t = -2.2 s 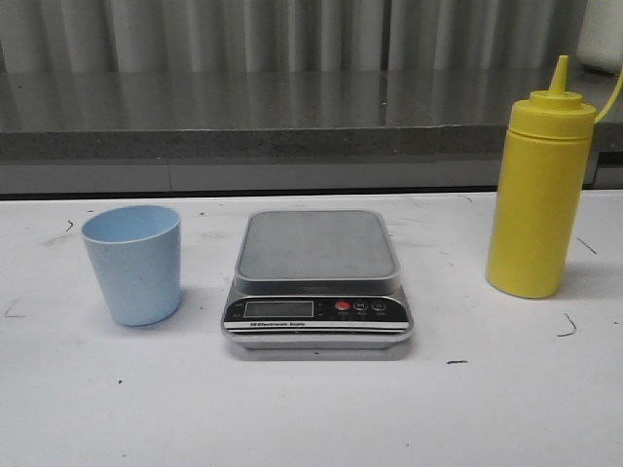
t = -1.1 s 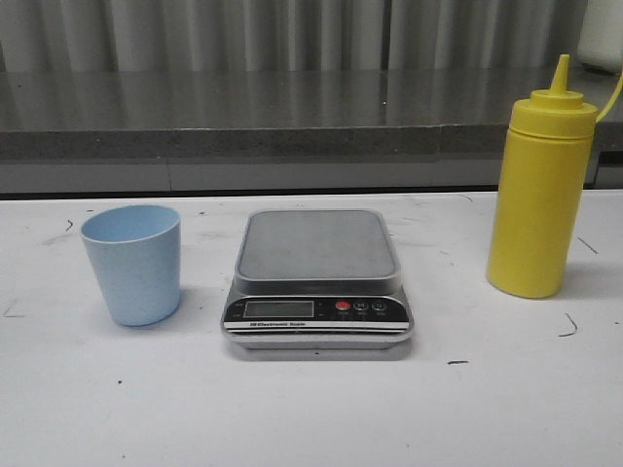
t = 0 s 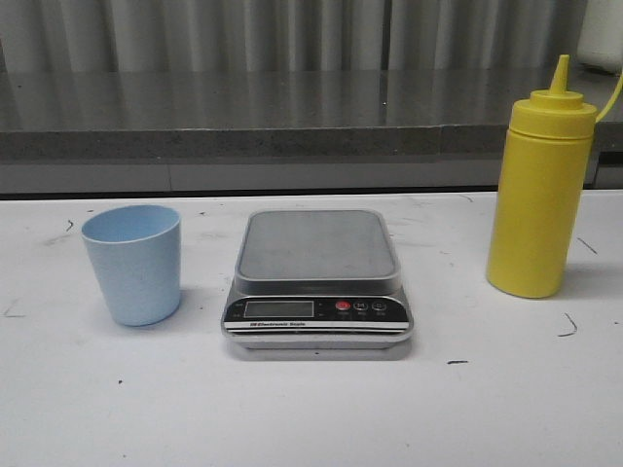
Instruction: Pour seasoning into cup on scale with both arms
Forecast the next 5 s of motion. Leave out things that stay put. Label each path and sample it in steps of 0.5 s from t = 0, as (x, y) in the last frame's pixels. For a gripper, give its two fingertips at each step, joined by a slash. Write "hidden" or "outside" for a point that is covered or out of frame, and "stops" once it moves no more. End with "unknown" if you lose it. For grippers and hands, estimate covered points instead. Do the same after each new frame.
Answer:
light blue plastic cup: (133, 265) (133, 265) (133, 265) (133, 265) (134, 262) (157, 223) (255, 121) (270, 150) (285, 179) (298, 202) (298, 202)
robot's left gripper: outside outside outside/(11, 148) (63, 220)/(120, 227) (98, 261)/(132, 266) (124, 228)/(128, 229) (245, 117)/(249, 117) (283, 182)/(286, 183) (276, 188)/(293, 191) (264, 167)/(305, 172) (129, 48)/(179, 49)

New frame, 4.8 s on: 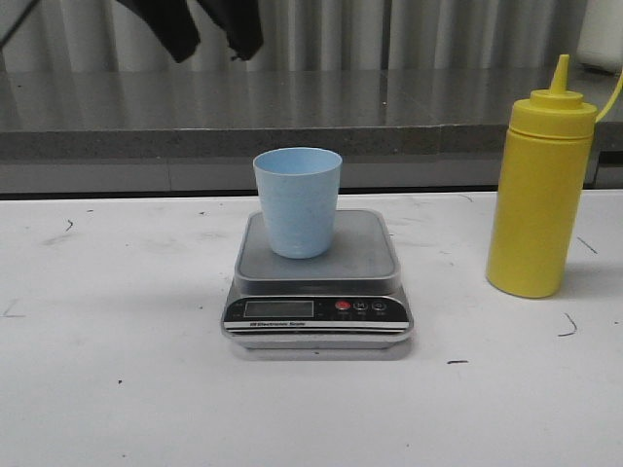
yellow squeeze bottle: (539, 191) (539, 191) (539, 191) (539, 191) (539, 191) (539, 191) (539, 191) (539, 191) (539, 167) (539, 128) (538, 90)
robot's left gripper: (203, 65)/(250, 67) outside/(18, 4) outside stops
robot's right gripper: outside outside outside outside outside (612, 100)/outside (541, 230)/(618, 219) (501, 209)/(572, 206) (468, 204)/(520, 202) (472, 194)/(522, 185) (492, 136)/(534, 106)

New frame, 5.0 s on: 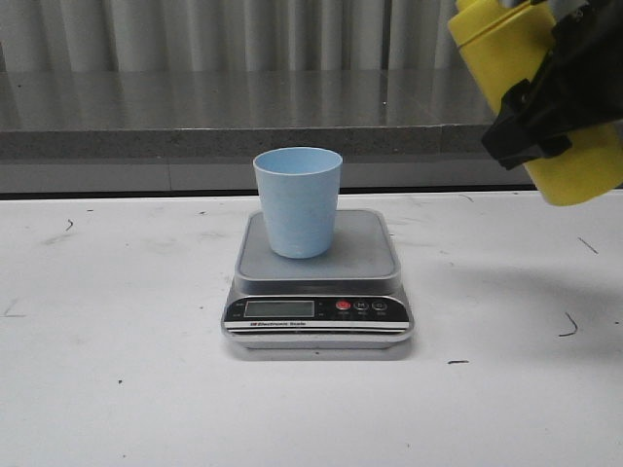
yellow squeeze bottle: (538, 91) (487, 71) (458, 102) (458, 103) (455, 102) (539, 10) (616, 57) (590, 114) (557, 150) (540, 173) (540, 177)
robot's right gripper: (491, 136)/(534, 106) (465, 119)/(481, 74) (471, 137)/(455, 89) (470, 130)/(454, 82) (463, 131)/(455, 81) (497, 31)/outside (570, 68)/outside (528, 151)/(574, 137) (494, 174)/(537, 167) (481, 194)/(521, 188) (483, 198)/(536, 190)

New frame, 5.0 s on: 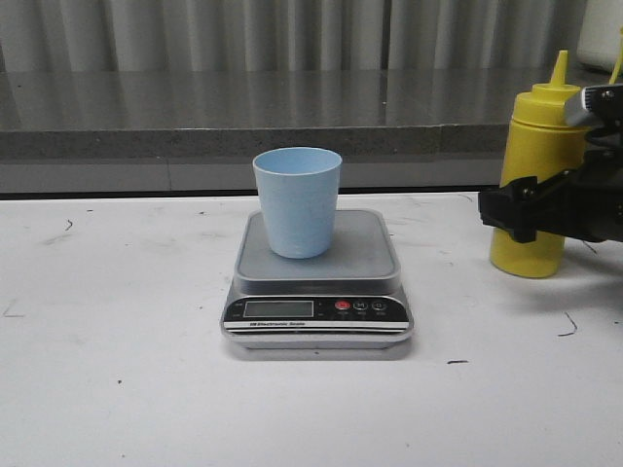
robot's right gripper: (482, 198)/(535, 190) (542, 221)/(608, 212) outside outside outside stops

